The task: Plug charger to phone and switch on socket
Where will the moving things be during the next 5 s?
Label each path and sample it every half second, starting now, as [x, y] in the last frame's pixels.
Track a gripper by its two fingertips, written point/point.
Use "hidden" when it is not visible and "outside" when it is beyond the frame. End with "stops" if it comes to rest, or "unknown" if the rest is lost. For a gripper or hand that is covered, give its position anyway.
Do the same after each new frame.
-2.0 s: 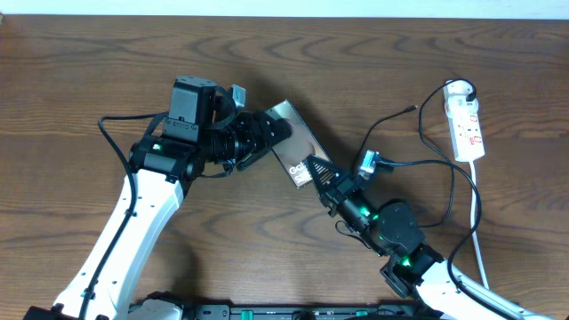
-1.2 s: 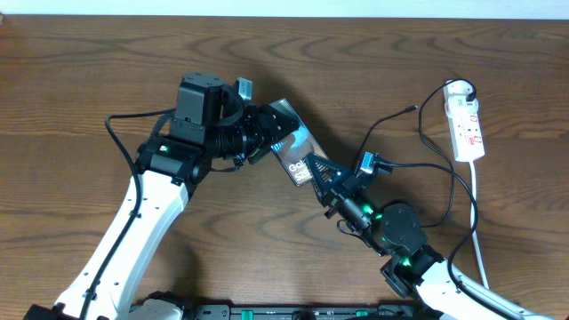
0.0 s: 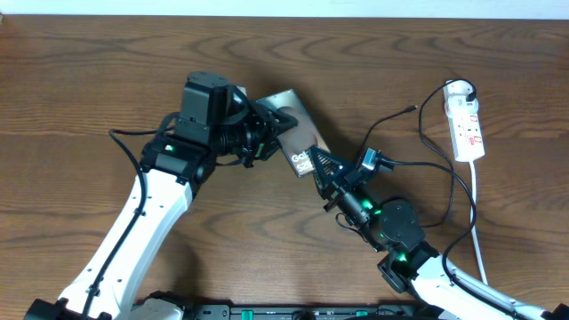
Galaxy smartphone: [293, 132] [300, 127] [304, 121] [305, 121] [293, 123] [268, 126] stops
robot's left gripper: [293, 132]/[299, 121] [301, 128]/[305, 121] [306, 121]/[309, 118] [308, 120]/[309, 118] [296, 117]/[298, 116] [268, 125]/[269, 124] stops
robot's right gripper: [310, 151]/[310, 151] [315, 146]/[315, 146] [319, 143]/[319, 143] [316, 143]/[313, 147] [301, 157]/[302, 165] [297, 187]/[321, 187] [333, 170]/[379, 173] [352, 122]/[407, 124] [395, 45]/[457, 52] [402, 74]/[464, 63] [521, 86]/outside

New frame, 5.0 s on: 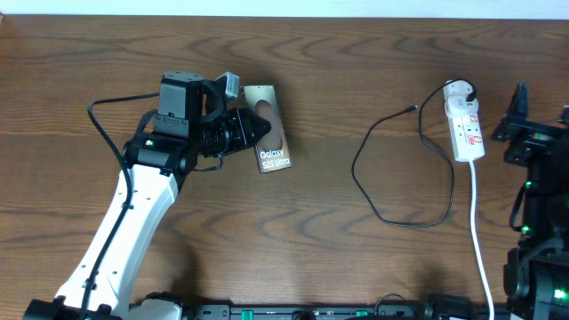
Galaxy smartphone: [268, 129] [268, 129] [267, 132] [267, 132] [267, 132] [267, 132] [265, 132] [259, 132] [252, 133] stops
robot's left gripper: [267, 126]/[268, 125] [267, 126]/[268, 125] [267, 129]/[268, 128] [267, 130]/[268, 129] [267, 130]/[268, 129] [267, 130]/[268, 129] [266, 130]/[268, 129] [251, 127]/[252, 126] stops
robot's right gripper: [521, 86]/outside [461, 50]/[515, 52] [370, 71]/[412, 73] [380, 98]/[414, 106] [387, 111]/[418, 122] [389, 116]/[397, 120] [355, 123]/[355, 123] [322, 137]/[356, 135] [342, 113]/[379, 121] [338, 118]/[376, 127] [353, 117]/[384, 130]

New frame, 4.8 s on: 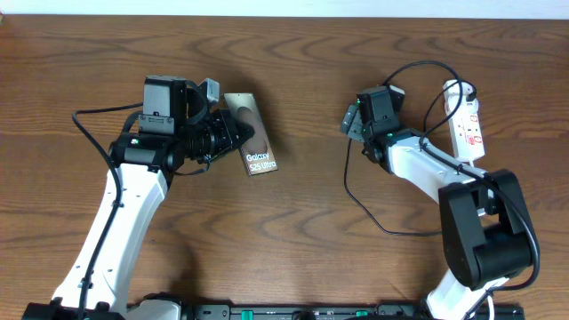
Galaxy smartphone: [251, 133] [251, 133] [251, 133] [251, 134] [251, 135] [251, 136] [260, 133] [276, 126] [292, 119] [295, 110] [298, 100]
black charging cable: [406, 164] [406, 164] [406, 164] [405, 167] [405, 175] [405, 183] [402, 190] [397, 196] [392, 202] [390, 198] [388, 194]
robot's left gripper: [250, 131]/[251, 130] [250, 131]/[251, 130] [250, 131]/[251, 130] [250, 131]/[251, 130] [250, 133]/[251, 133] [250, 133]/[251, 133] [253, 136]/[254, 136] [283, 119]/[283, 118] [294, 118]/[295, 118] [297, 108]/[298, 108] [300, 89]/[300, 89]
robot's right gripper: [352, 114]/[385, 127] [358, 113]/[386, 127] [362, 108]/[377, 116] [349, 125]/[349, 125] [333, 189]/[349, 187] [331, 187]/[344, 186] [341, 186]/[341, 186] [344, 201]/[344, 201] [310, 219]/[310, 219] [307, 209]/[307, 209] [304, 200]/[304, 200]

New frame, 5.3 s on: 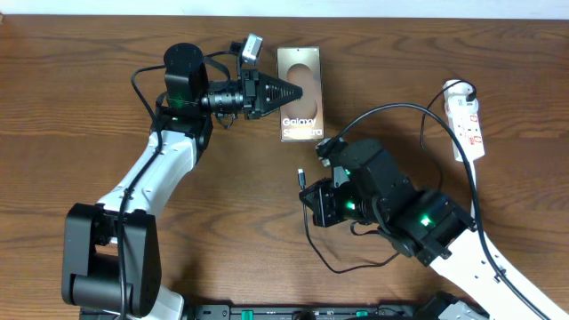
black charging cable: [387, 191] [388, 184] [386, 181] stops
robot's right gripper: [302, 195]/[302, 195] [307, 181]/[307, 181] [304, 176]/[304, 176] [300, 171]/[300, 171] [299, 169]/[299, 169] [304, 166]/[304, 166] [306, 172]/[306, 172] [305, 169]/[305, 169] stops

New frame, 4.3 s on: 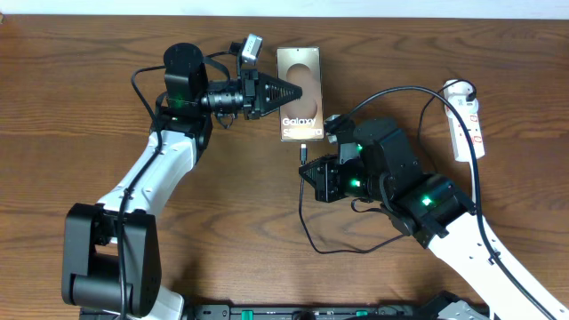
robot's left gripper: [301, 92]/[301, 92] [301, 92]/[301, 92] [301, 92]/[301, 92] [300, 92]/[300, 91] [300, 92]/[300, 91] [299, 91]/[299, 91] [297, 88]/[297, 87] [296, 87]/[296, 86] [294, 83]/[294, 82] [300, 91]/[300, 91] [300, 91]/[300, 91]
robot's right gripper: [302, 171]/[302, 171] [301, 169]/[301, 169] [302, 168]/[302, 168] [301, 166]/[301, 166] [299, 165]/[299, 165] [297, 163]/[297, 163] [297, 156]/[297, 156] [300, 151]/[300, 151] [299, 147]/[302, 146] [302, 152]/[316, 147] [315, 174]/[340, 165]

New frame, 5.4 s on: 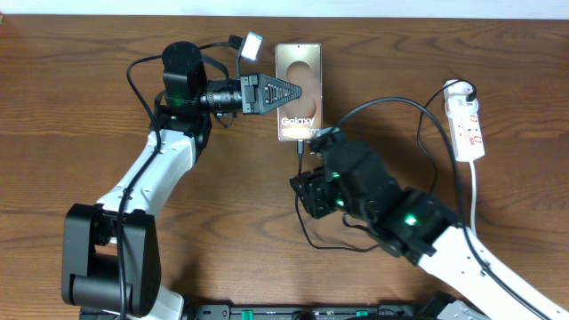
Galaxy smartphone: [300, 92] [299, 93] [294, 88] [292, 84] [291, 80] [295, 91] [300, 100] [297, 117] [289, 151] [284, 162] [281, 168]
black charging cable: [382, 176] [385, 178] [383, 175] [383, 174] [384, 173] [382, 176] [382, 179] [384, 189] [377, 205] [374, 209] [373, 212]
robot's left gripper: [300, 91]/[300, 91] [300, 92]/[300, 92] [296, 88]/[296, 88] [294, 85]/[294, 85] [293, 82]/[294, 82] [297, 92]/[297, 92] [301, 99]/[302, 99] [302, 119]/[302, 118] [284, 153]/[285, 153] [281, 165]/[282, 165] [280, 168]/[283, 167]
robot's right gripper: [293, 181]/[312, 174] [304, 161]/[304, 161] [299, 151]/[299, 151] [301, 147]/[301, 147] [302, 143]/[302, 143] [302, 139]/[313, 138] [308, 171]/[355, 161] [350, 196]/[399, 191] [351, 199]/[401, 194] stops

